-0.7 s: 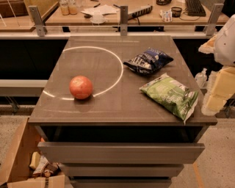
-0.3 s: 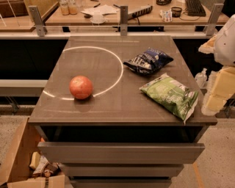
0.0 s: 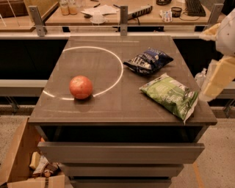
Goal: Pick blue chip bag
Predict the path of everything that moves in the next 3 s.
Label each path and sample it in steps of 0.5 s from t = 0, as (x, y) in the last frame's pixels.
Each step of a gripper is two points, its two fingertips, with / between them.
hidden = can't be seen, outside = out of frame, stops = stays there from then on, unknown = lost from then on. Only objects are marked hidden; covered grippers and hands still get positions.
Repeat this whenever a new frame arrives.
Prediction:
robot gripper: (204, 98)/(201, 36) (189, 75)/(192, 18) (172, 64)/(177, 14) (162, 66)/(168, 25) (157, 64)/(162, 33) (155, 59)/(157, 40) (152, 55)/(152, 47)

